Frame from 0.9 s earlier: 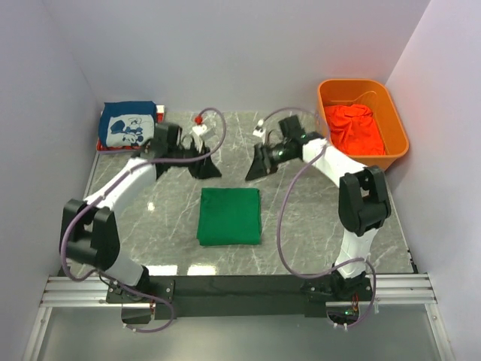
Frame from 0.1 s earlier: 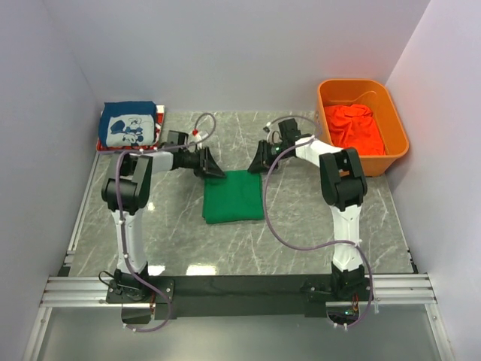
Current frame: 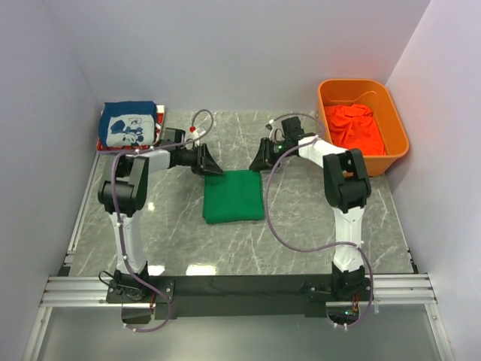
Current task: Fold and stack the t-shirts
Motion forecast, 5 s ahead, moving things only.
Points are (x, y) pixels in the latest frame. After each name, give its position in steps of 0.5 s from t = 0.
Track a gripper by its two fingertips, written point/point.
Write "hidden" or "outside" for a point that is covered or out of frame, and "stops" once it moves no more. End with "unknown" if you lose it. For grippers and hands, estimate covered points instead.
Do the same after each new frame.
folded green t-shirt: (234, 196) (234, 196) (234, 195) (235, 192) (238, 191) (238, 191) (238, 191) (238, 191) (240, 187) (240, 186) (236, 187)
robot's left gripper: (221, 174)/(224, 173) (228, 203)/(230, 201) (221, 196)/(223, 194) (222, 220)/(224, 218) (184, 162)/(196, 170) (140, 146)/(161, 142) (147, 179)/(163, 168) (149, 180)/(164, 169) (172, 198)/(183, 185) (198, 202)/(209, 186) (216, 188)/(224, 173)
robot's right gripper: (249, 169)/(252, 170) (237, 202)/(240, 203) (244, 197)/(247, 198) (247, 218)/(250, 219) (247, 196)/(255, 188) (224, 221)/(225, 205) (219, 228)/(219, 215) (215, 221)/(216, 214) (219, 211)/(219, 211) (213, 198)/(213, 198) (205, 192)/(205, 192)

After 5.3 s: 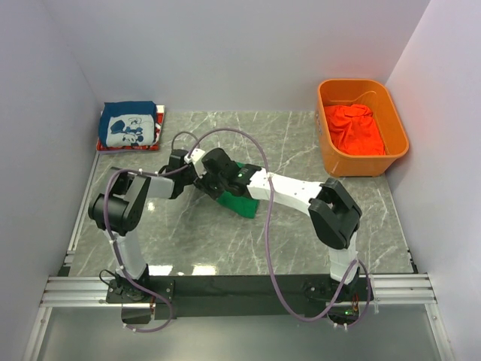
folded green t-shirt: (234, 187) (214, 145) (175, 121) (165, 115) (156, 109) (145, 111) (134, 120) (132, 120) stops
robot's left gripper: (221, 178)/(222, 175) (209, 134)/(210, 133) (176, 108)/(177, 108) (170, 106)/(171, 106) (153, 94)/(154, 94) (133, 97)/(134, 97) (118, 112)/(119, 112) (101, 111)/(112, 110) (92, 92)/(103, 92) (106, 135)/(113, 134) (80, 113)/(105, 107)
robot's right gripper: (206, 191)/(206, 191) (232, 172)/(245, 162) (245, 173)/(257, 163) (246, 173)/(257, 165) (246, 175)/(257, 167) (245, 176)/(255, 168) (244, 174)/(255, 166) (245, 173)/(258, 164) (271, 156)/(287, 148) (274, 160)/(289, 153) (292, 148)/(313, 138)

